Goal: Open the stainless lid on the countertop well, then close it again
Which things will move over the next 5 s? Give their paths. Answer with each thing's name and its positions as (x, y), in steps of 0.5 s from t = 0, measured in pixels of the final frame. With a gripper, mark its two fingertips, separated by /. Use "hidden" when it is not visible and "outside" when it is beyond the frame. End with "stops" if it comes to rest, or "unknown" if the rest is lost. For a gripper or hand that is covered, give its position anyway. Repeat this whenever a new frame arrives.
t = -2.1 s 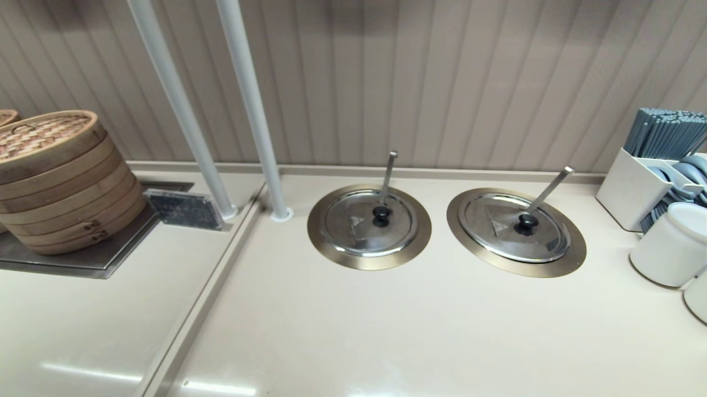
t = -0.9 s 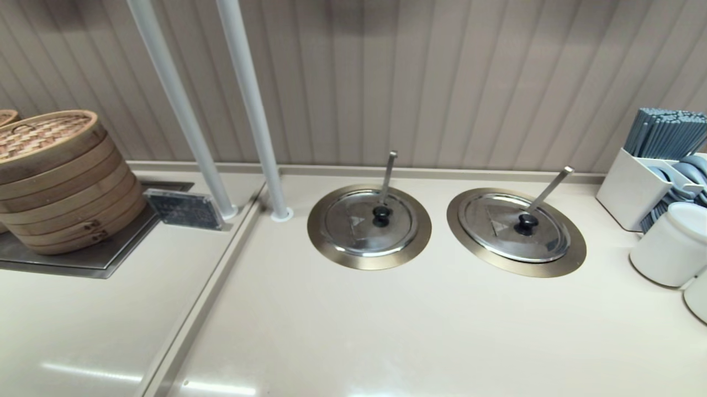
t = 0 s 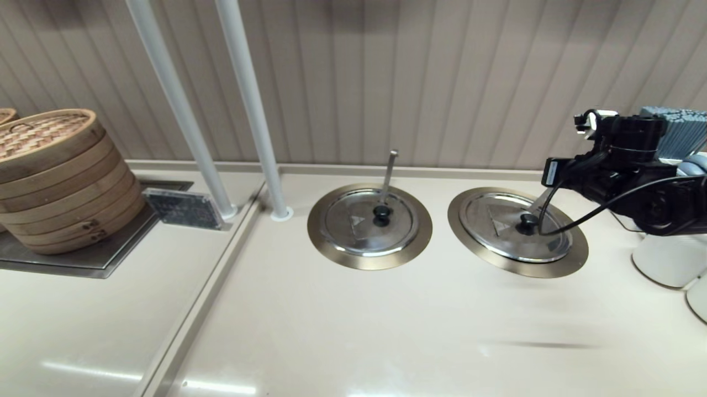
robot's right gripper: (557, 167)/(558, 167) (537, 186)/(538, 186) (528, 201)/(529, 201) (530, 212)/(556, 213) (520, 207)/(554, 210) (516, 215)/(550, 218) (512, 214)/(544, 217) (506, 215)/(537, 218) (502, 214)/(533, 217) (499, 210)/(531, 212) (495, 204)/(527, 207)

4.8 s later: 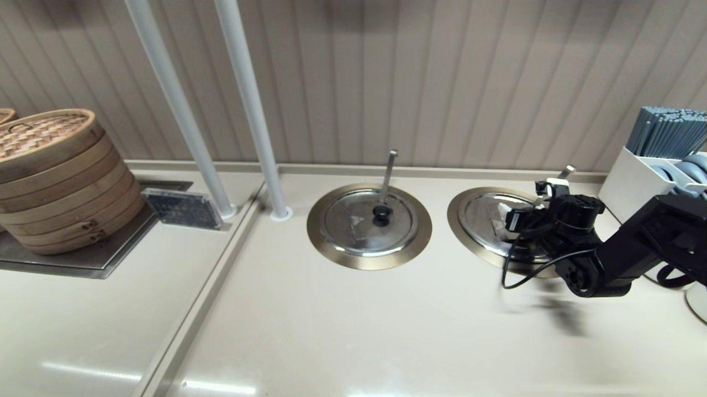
hinged stainless lid with black knob: (516, 224) (514, 221) (509, 216) (503, 214) (492, 213) (485, 215) stops
robot's right gripper: (498, 207)/(530, 210) (493, 199)/(525, 202) (487, 193)/(520, 195) (478, 188)/(511, 190) (464, 182)/(497, 186) (460, 169)/(494, 174) (510, 168)/(545, 175) (527, 186)/(562, 195) (527, 184)/(560, 191) (524, 185)/(555, 191) (519, 186)/(550, 191)

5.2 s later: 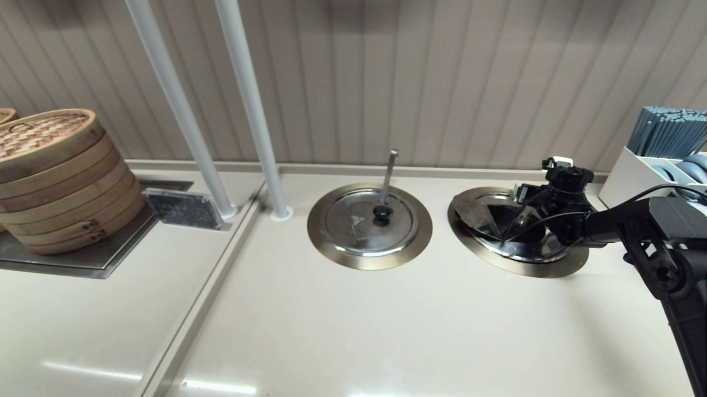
robot's right gripper: (519, 186)/(549, 191) (530, 185)/(536, 187) (533, 184)/(539, 185) (547, 188)/(549, 188) (544, 172)/(546, 173) (542, 167)/(543, 168) (558, 173)/(560, 173) (541, 167)/(542, 167) (551, 167)/(553, 167) (553, 168)/(554, 168) (534, 166)/(536, 166)

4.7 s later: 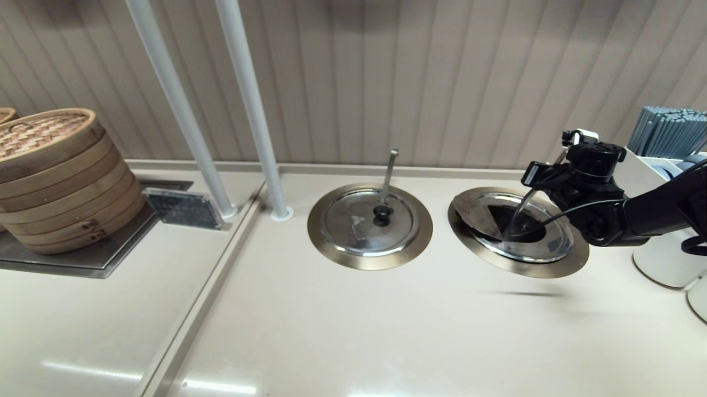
long-handled steel ladle: (529, 197) (536, 200) (544, 203) (523, 199) (534, 201) (545, 204) (544, 207) (539, 206) stops
robot's right gripper: (539, 167)/(541, 167) (540, 169)/(542, 169) (555, 169)/(556, 170) (535, 169)/(537, 169) (539, 171)/(541, 171) (556, 174)/(558, 174) (550, 179)/(552, 180) (549, 178)/(551, 178) stops

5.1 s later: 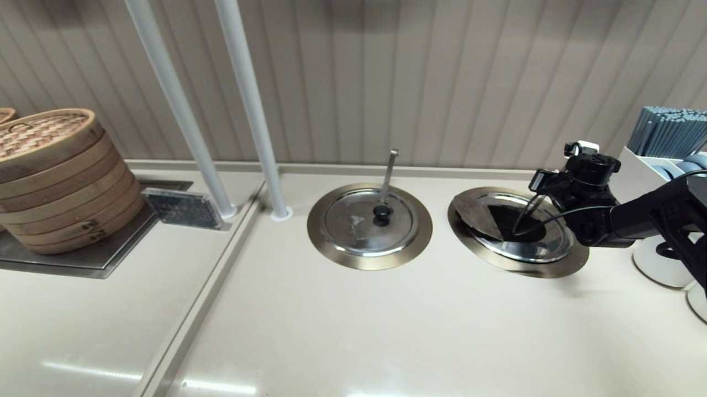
robot's right gripper: (547, 174)/(549, 174) (548, 174)/(550, 174) (549, 173)/(550, 173) (546, 177)/(552, 178) (535, 172)/(564, 179) (527, 179)/(566, 187) (524, 179)/(567, 188) (522, 185)/(567, 193) (534, 206)/(584, 213) (539, 216)/(590, 222) (537, 223)/(590, 228)

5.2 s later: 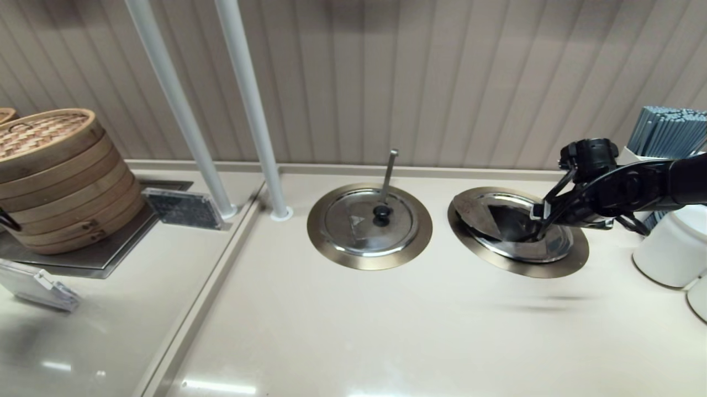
hinged stainless lid with black knob: (481, 216) (481, 216) (481, 216) (481, 216) (481, 216) (481, 216) (482, 215) (484, 214) (491, 215) (503, 217) (513, 218)
robot's right gripper: (532, 218)/(585, 224) (506, 219)/(558, 225) (479, 217)/(533, 213) (469, 220)/(519, 195) (449, 204)/(493, 181) (446, 227)/(485, 200) (454, 229)/(493, 203) (464, 221)/(503, 197) (474, 211)/(516, 188) (496, 198)/(542, 176) (542, 192)/(596, 173)

